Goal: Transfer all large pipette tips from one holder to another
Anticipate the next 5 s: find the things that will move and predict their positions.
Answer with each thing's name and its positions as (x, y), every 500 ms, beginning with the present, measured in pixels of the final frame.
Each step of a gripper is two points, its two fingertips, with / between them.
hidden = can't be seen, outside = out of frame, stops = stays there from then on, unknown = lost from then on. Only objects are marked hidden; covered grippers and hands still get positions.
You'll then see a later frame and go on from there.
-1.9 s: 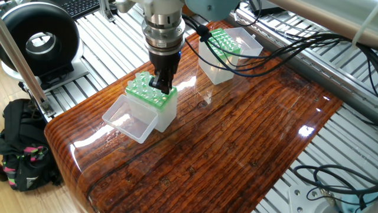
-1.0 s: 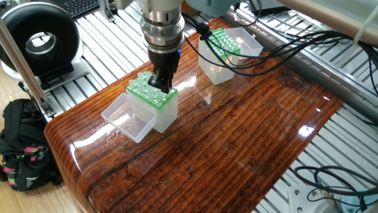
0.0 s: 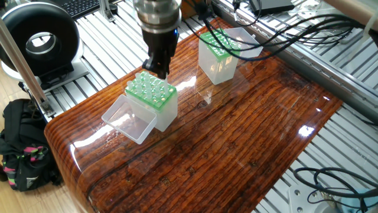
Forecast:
clear large pipette tip: (166, 88) (168, 70) (168, 70) (172, 64) stops
gripper: (161, 77)/(163, 74) (162, 68)/(164, 65) (164, 58)/(166, 56) (170, 49)/(172, 47) (181, 35)/(182, 33) (192, 27)/(193, 25) (194, 30)/(195, 29) (197, 22)/(198, 21) (207, 6)/(208, 5) (215, 2)/(215, 1) (221, 5)/(221, 4)

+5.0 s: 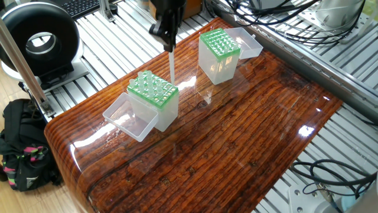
clear large pipette tip: (172, 64) (178, 61) (210, 41) (242, 21) (238, 22) (237, 22) (235, 21) stops
gripper: (222, 5)/(222, 4) (230, 6)/(231, 5) (234, 9)/(235, 7) (240, 9)/(241, 7) (241, 7)/(241, 6) (238, 6)/(239, 5) (237, 7)/(237, 6) (237, 8)/(238, 7) stops

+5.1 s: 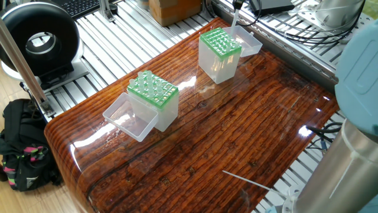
clear large pipette tip: (234, 24) (234, 24) (233, 29) (228, 57) stops
gripper: (234, 11)/(235, 8) (234, 11)/(235, 8) (234, 13)/(236, 7) (234, 15)/(236, 8) (222, 23)/(225, 17) (202, 43)/(207, 38) (195, 57)/(199, 53) (205, 59)/(209, 52) (197, 63)/(201, 54) (171, 76)/(176, 68) (152, 93)/(159, 87)

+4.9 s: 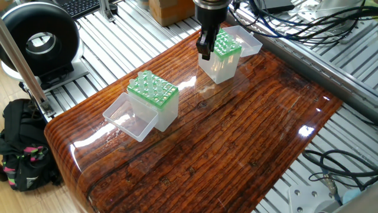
clear large pipette tip: (161, 104) (161, 104) (161, 104) (161, 104) (161, 104) (161, 104) (161, 104) (161, 104) (161, 104) (161, 104) (160, 87)
gripper: (181, 70)/(186, 62) (156, 88)/(162, 81) (154, 95)/(160, 88) (157, 94)/(164, 87) (158, 95)/(164, 88) (156, 96)/(163, 89) (155, 95)/(161, 88) (156, 94)/(161, 89) (157, 93)/(159, 90) (156, 92)/(158, 90) (156, 86)/(158, 83)

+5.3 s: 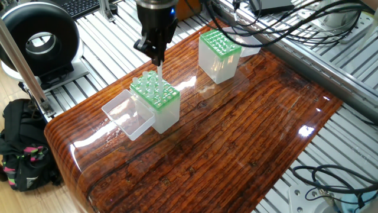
clear large pipette tip: (160, 78) (164, 73) (168, 71) (170, 70) (176, 67) (178, 66) (178, 66) (185, 60) (192, 54) (197, 51) (200, 49)
green-topped tip box with open lid: (145, 106) (149, 106) (152, 107) stops
gripper: (157, 65)/(159, 63) (162, 58)/(164, 56) (165, 57)/(167, 55) (166, 56)/(168, 54) (175, 52)/(177, 50) (189, 41)/(190, 39) (188, 39)/(189, 36) (185, 42)/(187, 40) (188, 40)/(189, 38) (197, 34)/(198, 32) (199, 34)/(200, 33)

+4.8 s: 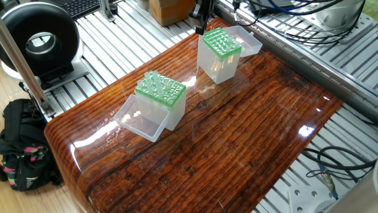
clear large pipette tip: (200, 49) (200, 49) (201, 49) (204, 46) (209, 41) (229, 19) (233, 22) (237, 24) stops
gripper: (198, 34)/(200, 32) (202, 33)/(203, 32) (210, 19)/(211, 18) (219, 6)/(220, 5) (226, 0)/outside (231, 4)/(231, 3) (236, 8)/(237, 7) (237, 9)/(238, 8) (236, 9)/(237, 8) stops

